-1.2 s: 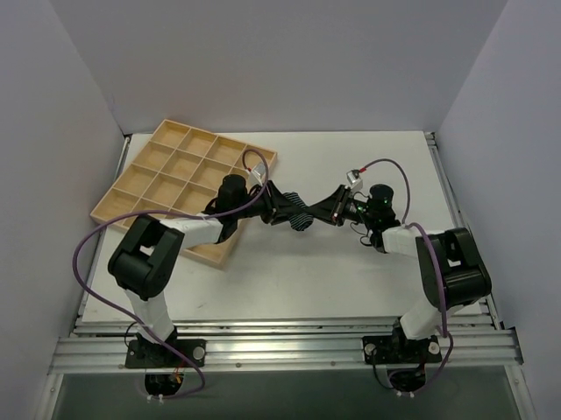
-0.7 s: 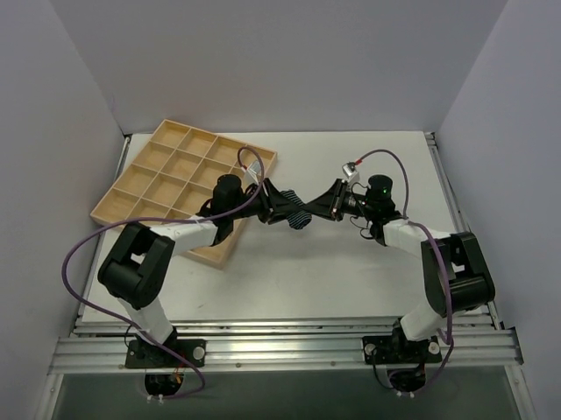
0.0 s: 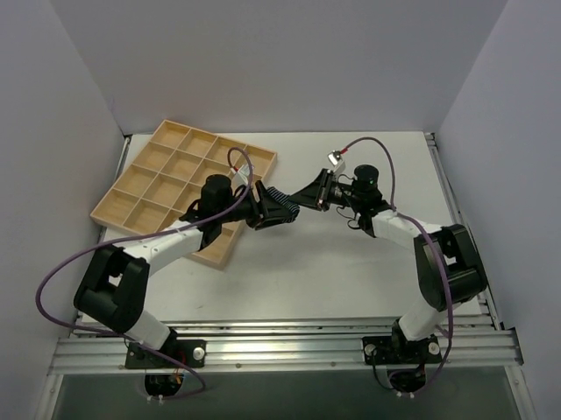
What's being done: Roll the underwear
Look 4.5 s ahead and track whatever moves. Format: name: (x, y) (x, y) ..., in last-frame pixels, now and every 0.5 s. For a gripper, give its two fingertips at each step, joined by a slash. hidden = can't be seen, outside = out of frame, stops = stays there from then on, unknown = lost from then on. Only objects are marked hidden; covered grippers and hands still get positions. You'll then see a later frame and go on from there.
dark striped rolled underwear: (281, 204) (252, 198) (226, 198) (224, 205) (227, 209) stops
robot's left gripper: (284, 218)/(292, 212) (245, 236)/(259, 228) (188, 232)/(202, 220) (192, 230)/(205, 218) (199, 225)/(211, 215) (229, 212)/(233, 209) (235, 213)/(239, 210) (238, 218)/(242, 216) (239, 218)/(243, 215) (238, 218)/(246, 212)
robot's right gripper: (289, 198)/(290, 199) (261, 191)/(262, 192) (230, 192)/(231, 193) (234, 204)/(236, 204) (232, 202)/(233, 202) (231, 203)/(233, 203) (235, 205)/(237, 204) (233, 204)/(238, 204) (243, 198)/(253, 199) (266, 172)/(278, 171)

